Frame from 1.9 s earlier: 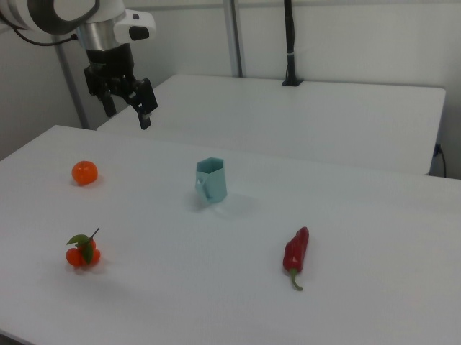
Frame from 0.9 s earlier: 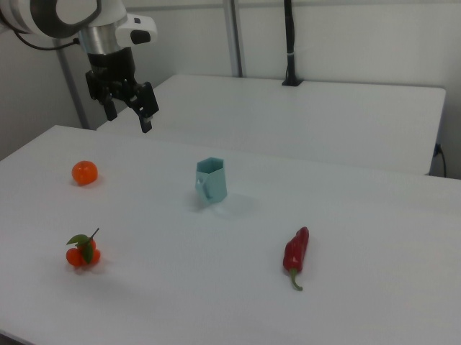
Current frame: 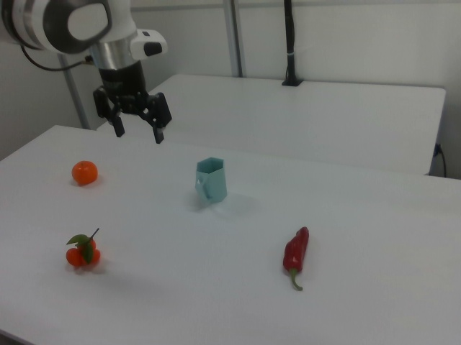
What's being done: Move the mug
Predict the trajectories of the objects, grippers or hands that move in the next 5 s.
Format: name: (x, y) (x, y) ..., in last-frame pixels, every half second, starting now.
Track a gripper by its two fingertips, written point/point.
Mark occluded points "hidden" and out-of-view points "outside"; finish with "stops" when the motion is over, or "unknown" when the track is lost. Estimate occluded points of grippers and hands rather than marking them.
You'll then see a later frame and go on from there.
light blue hexagonal mug: (211, 180) (211, 180) (211, 180) (211, 180) (211, 180) (211, 180) (211, 180) (211, 180) (211, 180) (212, 174) (212, 167)
gripper: (160, 143)/(124, 138) (184, 160)/(151, 155) (201, 178)/(173, 171) (215, 191)/(191, 186) (212, 200)/(190, 195) (214, 195)/(193, 189) (216, 197)/(196, 192) (215, 197)/(198, 193) (214, 200)/(199, 196) (210, 199)/(204, 198) (210, 199)/(204, 197)

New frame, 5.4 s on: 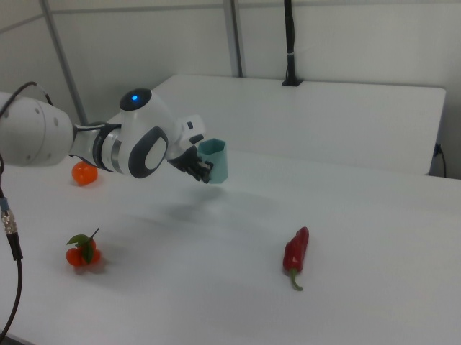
light blue hexagonal mug: (212, 161) (194, 172) (176, 183) (158, 194) (158, 226) (161, 240) (162, 247) (161, 249) stops
gripper: (210, 184)/(203, 182) (193, 159)/(186, 157) (163, 167)/(155, 166) (153, 214)/(144, 212) (154, 249)/(145, 247) (162, 263)/(153, 262) (161, 267)/(152, 266) (161, 267)/(152, 266) (162, 269)/(149, 268) (172, 271)/(136, 266) (161, 250)/(125, 241)

